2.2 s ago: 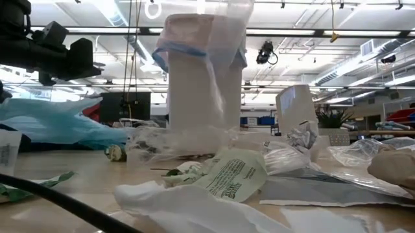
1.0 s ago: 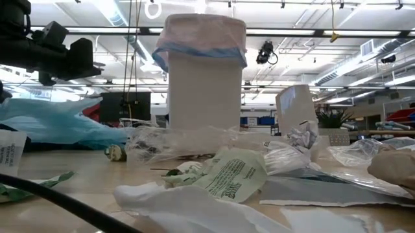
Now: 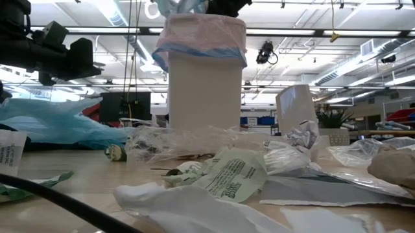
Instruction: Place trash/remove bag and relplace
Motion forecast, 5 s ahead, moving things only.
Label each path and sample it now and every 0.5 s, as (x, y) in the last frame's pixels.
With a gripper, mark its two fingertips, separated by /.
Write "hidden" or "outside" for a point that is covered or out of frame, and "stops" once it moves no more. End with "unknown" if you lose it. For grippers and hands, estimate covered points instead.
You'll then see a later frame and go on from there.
crinkled clear plastic film: (185, 142) (185, 142) (185, 142) (185, 142) (185, 142) (185, 142) (186, 144) (188, 146) (245, 120) (289, 100) hidden
whitish plastic wrapper: (266, 140) (266, 140) (266, 140) (266, 140) (266, 140) (266, 140) (271, 141) (278, 142) (290, 142) (300, 143) (303, 145)
crumpled white paper ball: (303, 137) (303, 137) (303, 137) (303, 137) (303, 137) (303, 137) (303, 137) (303, 137) (333, 142) (355, 146) (355, 146)
clear plastic bag: (360, 153) (360, 153) (360, 153) (360, 153) (360, 153) (360, 153) (360, 153) (360, 153) (380, 150) (394, 148) (394, 148)
robot's right gripper: (199, 30)/(199, 30) (206, 37)/(207, 38) (214, 22)/(219, 26) (262, 21)/(266, 27) (299, 18)/(296, 26) (282, 75)/(275, 80) (235, 108)/(226, 112) (221, 165)/(208, 161) (260, 152)/(259, 152) (275, 35)/(275, 35) outside

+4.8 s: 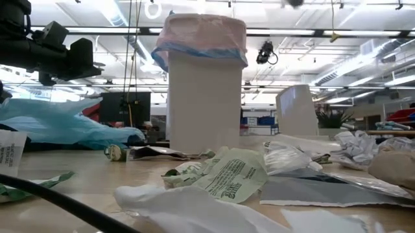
whitish plastic wrapper: (303, 145) (303, 145) (303, 145) (303, 145) (303, 145) (303, 145) (303, 145) (303, 145) (303, 145) (300, 147) (317, 148)
crumpled white paper ball: (355, 146) (355, 146) (355, 146) (355, 146) (355, 146) (355, 146) (355, 146) (355, 146) (355, 146) (355, 146) (370, 144)
robot's right gripper: outside outside outside outside (202, 11)/(203, 18) (222, 10)/(225, 23) (276, 19)/(280, 32) (310, 64)/(315, 70) (298, 116)/(301, 115) (308, 159)/(312, 161) (308, 168)/(308, 168)

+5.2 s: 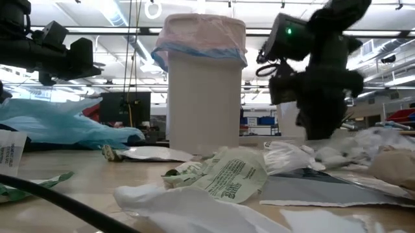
whitish plastic wrapper: (327, 148) (256, 55) hidden hidden hidden hidden hidden hidden hidden hidden hidden
crumpled white paper ball: (379, 142) (393, 141) stops
robot's left gripper: (100, 73)/(101, 72) (100, 73)/(101, 73) (100, 73)/(101, 73) (100, 73)/(101, 73) (100, 73)/(101, 73) (100, 71)/(101, 71) (110, 60)/(111, 59) (102, 9)/(102, 8) outside outside (149, 25)/(149, 23)
robot's right gripper: (320, 160)/(320, 160) (266, 48)/(266, 48) outside (204, 22)/(204, 22) (207, 33)/(209, 37) outside/(215, 10) outside/(249, 0) outside/(286, 10) (311, 27)/(319, 35) (342, 68)/(348, 78) (350, 58)/(348, 69)

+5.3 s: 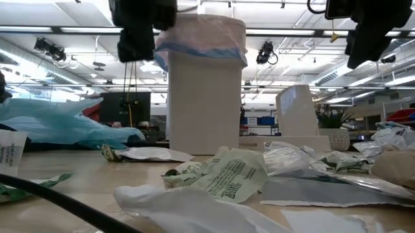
white trash bin with pink liner: (204, 83) (213, 83) (217, 84) stops
brown and silver foil wrapper: (154, 154) (154, 154) (154, 154) (159, 155) (180, 158) (188, 159) stops
small folded green wrapper: (111, 153) (111, 153) (111, 153) (107, 153) (90, 153) (87, 153) stops
robot's left gripper: (151, 64)/(152, 52) (156, 92)/(162, 86) (149, 109)/(152, 105) (140, 159)/(144, 161) (165, 173)/(165, 173) (186, 127)/(186, 127) (167, 125)/(167, 125) (148, 120)/(148, 120) (83, 127)/(83, 127) (30, 123)/(30, 123) (24, 120)/(24, 120)
robot's right gripper: (354, 56)/(350, 66) (356, 54)/(352, 62) (348, 57)/(344, 63) (348, 56)/(344, 63) (344, 55)/(341, 61) (342, 55)/(338, 61) (344, 67)/(341, 74) (358, 82)/(351, 91) (302, 74)/(295, 83) (234, 105)/(229, 108) (229, 144)/(219, 140)

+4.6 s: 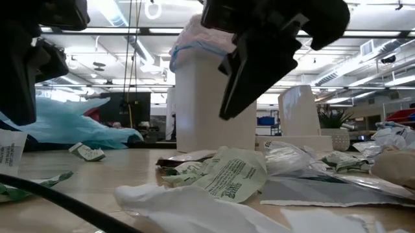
brown and silver foil wrapper: (189, 159) (189, 159) (186, 142) (193, 79) hidden (216, 2) hidden hidden hidden hidden hidden
small folded green wrapper: (87, 153) (87, 153) (87, 153) (87, 153) (87, 153) (87, 153) (87, 153) (87, 153) (87, 153) (93, 141) (131, 67)
robot's left gripper: (27, 122)/(27, 122) (24, 121)/(24, 120) (21, 120)/(21, 120) (44, 116)/(44, 116) (121, 85)/(122, 85) (150, 64)/(150, 64) (153, 70)/(156, 63) (98, 113)/(104, 107) (94, 132)/(100, 132) (88, 166)/(91, 168) (132, 88)/(133, 87)
robot's right gripper: (231, 116)/(226, 118) (229, 155)/(217, 150) (224, 167)/(223, 166) (234, 50)/(234, 50) outside (230, 8)/(230, 8) (237, 19)/(239, 23) (274, 20)/(276, 24) (313, 6)/(314, 12) outside/(322, 5) (348, 29)/(349, 34)

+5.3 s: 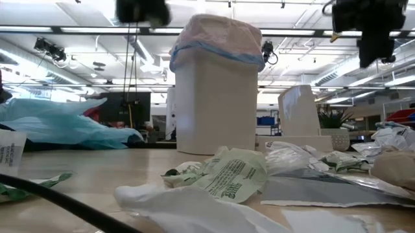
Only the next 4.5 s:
small folded green wrapper: (154, 23) hidden (204, 10) hidden hidden hidden hidden hidden hidden hidden
clear plastic bag: (406, 148) (406, 148) (406, 148) (406, 148) (406, 148) (406, 148) (406, 148) (406, 148) (392, 131) (344, 58)
robot's left gripper: (166, 24)/(166, 22) outside (204, 9)/(208, 3) outside (148, 30)/(145, 22) (97, 45)/(92, 33) (119, 32)/(116, 14) (127, 38)/(127, 21) (130, 36)/(131, 19) (131, 37)/(132, 20)
robot's right gripper: (361, 59)/(361, 66) (344, 60)/(343, 72) (364, 48)/(361, 62) (361, 19)/(356, 34) (322, 2)/(322, 12) outside outside outside outside (378, 45)/(378, 45)

